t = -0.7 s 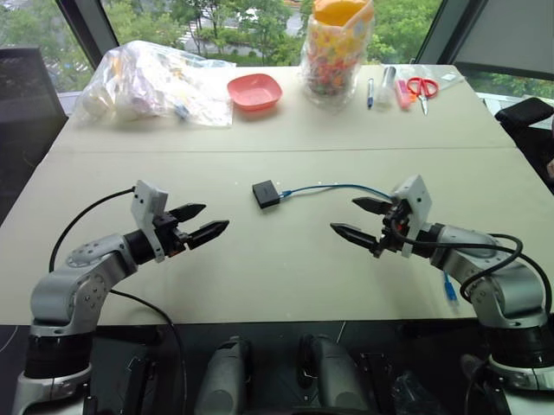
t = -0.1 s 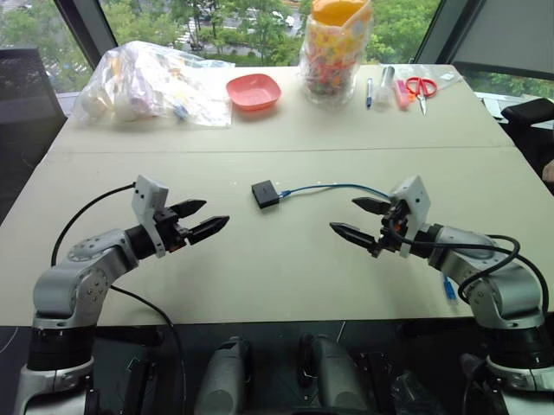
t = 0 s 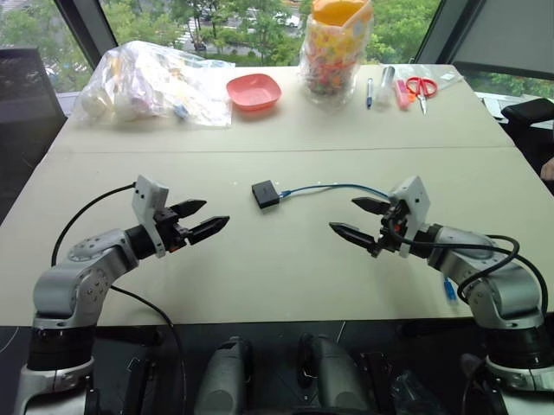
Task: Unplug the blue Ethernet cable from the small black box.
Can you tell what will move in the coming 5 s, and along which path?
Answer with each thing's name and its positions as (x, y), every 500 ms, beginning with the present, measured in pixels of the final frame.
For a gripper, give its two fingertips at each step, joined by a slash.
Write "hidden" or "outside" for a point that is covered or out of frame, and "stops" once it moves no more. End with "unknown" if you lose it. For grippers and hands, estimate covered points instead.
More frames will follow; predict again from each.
small black box: (266, 195) (260, 195) (255, 197) (256, 190) (258, 163) (259, 153) (260, 144) (260, 136) (262, 140) (264, 143) (256, 145)
blue Ethernet cable: (387, 210) (382, 209) (378, 210) (382, 212) (384, 203) (386, 194) (389, 185) (390, 178) (391, 181) (392, 183) (398, 181)
left gripper: (229, 217)/(207, 201) (221, 219)/(201, 201) (216, 219)/(197, 199) (236, 193)/(221, 179) (274, 156)/(267, 153) (275, 146)/(270, 143) (277, 136)/(272, 134) (278, 128)/(273, 126) (279, 132)/(274, 129) (281, 135)/(276, 133) (272, 137)/(268, 134)
right gripper: (329, 224)/(351, 201) (298, 215)/(312, 190) (274, 208)/(279, 187) (276, 198)/(277, 194) (281, 173)/(282, 169) (281, 164)/(283, 161) (281, 156)/(283, 153) (281, 148)/(284, 145) (280, 145)/(283, 142) (281, 145)/(285, 142) (295, 143)/(298, 140)

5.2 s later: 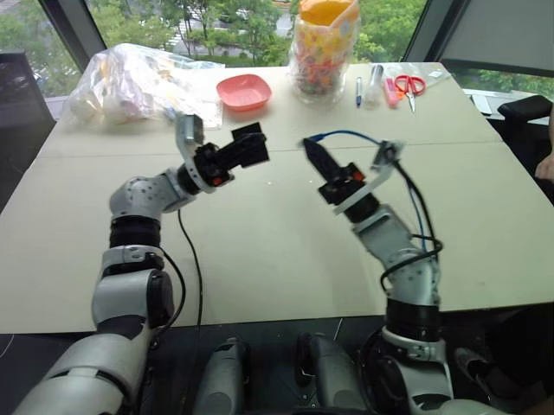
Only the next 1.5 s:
small black box: (250, 145) (265, 144) (287, 159) (295, 183)
blue Ethernet cable: (402, 180) (475, 191) (475, 211) (472, 216)
left gripper: (266, 137)/(261, 135) (279, 139)/(273, 135) (299, 157)/(293, 153) (313, 178)/(291, 163)
right gripper: (303, 141)/(306, 138) (372, 147)/(376, 143) (356, 181)/(381, 178) (351, 181)/(382, 181)

